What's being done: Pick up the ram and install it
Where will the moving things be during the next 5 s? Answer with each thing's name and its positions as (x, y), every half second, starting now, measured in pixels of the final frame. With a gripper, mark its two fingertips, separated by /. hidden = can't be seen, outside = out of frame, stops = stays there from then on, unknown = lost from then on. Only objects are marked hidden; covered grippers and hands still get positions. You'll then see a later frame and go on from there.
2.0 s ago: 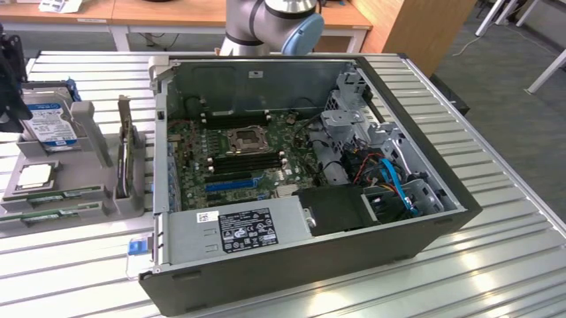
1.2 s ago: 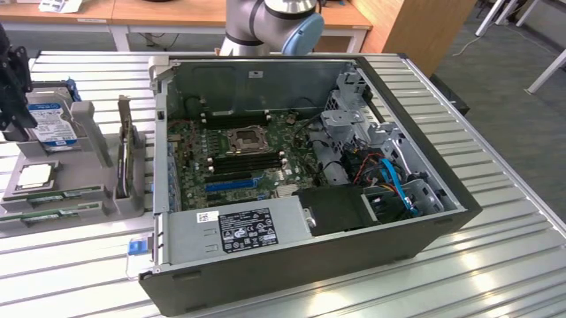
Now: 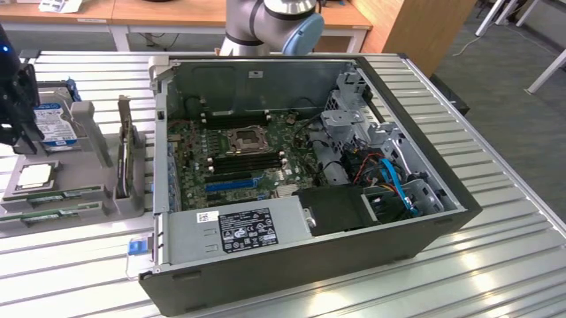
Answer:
black robot gripper: (34, 153)/(42, 139) (36, 157)/(44, 143) (39, 162)/(46, 148) (40, 164)/(47, 150) (41, 165)/(48, 151) (41, 165)/(48, 151) (40, 167)/(47, 152) (40, 169)/(46, 155) (40, 172)/(46, 158) (40, 175)/(46, 161) (39, 179)/(46, 164)

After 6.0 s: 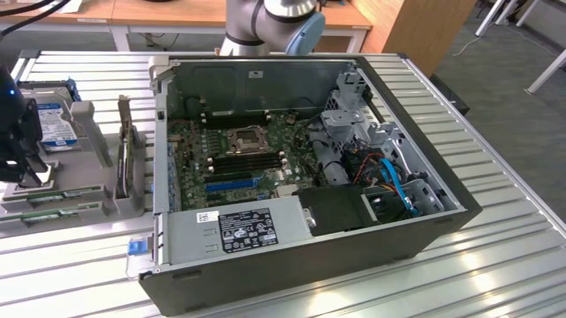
black robot gripper: (39, 185)/(45, 170) (41, 189)/(48, 174) (44, 193)/(50, 179) (45, 195)/(51, 181) (46, 198)/(53, 183) (48, 200)/(54, 185) (49, 202)/(55, 187) (50, 203)/(56, 188) (50, 204)/(56, 189) (51, 206)/(57, 191) (54, 210)/(59, 195)

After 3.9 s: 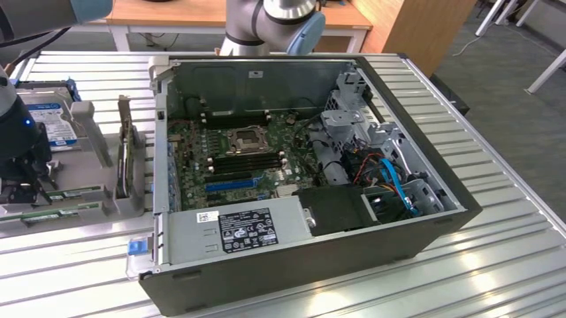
black robot gripper: (50, 203)/(56, 188) (51, 205)/(57, 190) (53, 209)/(59, 194) (58, 214)/(62, 199) stops

